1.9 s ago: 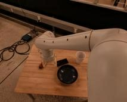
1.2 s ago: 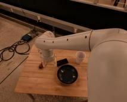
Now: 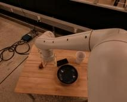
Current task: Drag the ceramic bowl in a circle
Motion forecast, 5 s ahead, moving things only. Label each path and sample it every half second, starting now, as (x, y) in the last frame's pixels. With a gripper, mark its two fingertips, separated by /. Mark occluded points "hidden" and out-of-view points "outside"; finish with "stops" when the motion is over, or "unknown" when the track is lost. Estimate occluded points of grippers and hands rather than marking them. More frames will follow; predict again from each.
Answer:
dark ceramic bowl: (67, 75) (67, 75) (67, 75) (67, 75) (67, 75) (67, 75) (67, 75) (68, 75) (67, 74) (60, 73) (56, 75)
robot's right gripper: (44, 67)/(57, 66) (44, 67)/(57, 66) (44, 67)/(57, 66) (45, 68)/(57, 66) (50, 69)/(61, 68) (53, 73)/(64, 72) (53, 76)/(64, 75) (56, 77)/(60, 76) (57, 75)/(58, 75) (51, 73)/(51, 73) (45, 76)/(46, 76)

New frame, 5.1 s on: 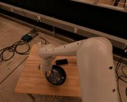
dark ceramic bowl: (56, 76) (64, 81) (72, 79) (71, 72) (59, 69) (56, 76) (62, 82) (69, 82) (72, 77) (71, 72) (67, 71)
robot's right gripper: (45, 77)/(46, 77) (53, 80)/(54, 80) (61, 78)/(62, 78) (61, 72)/(62, 72) (50, 71)/(51, 71) (44, 78)/(45, 78) (49, 84)/(50, 84) (60, 81)/(61, 81) (61, 76)/(62, 75) (57, 75)/(64, 72) (52, 77)/(63, 71)

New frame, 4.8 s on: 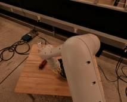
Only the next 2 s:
robot's right gripper: (53, 76)/(64, 71) (50, 78)/(62, 72) stops

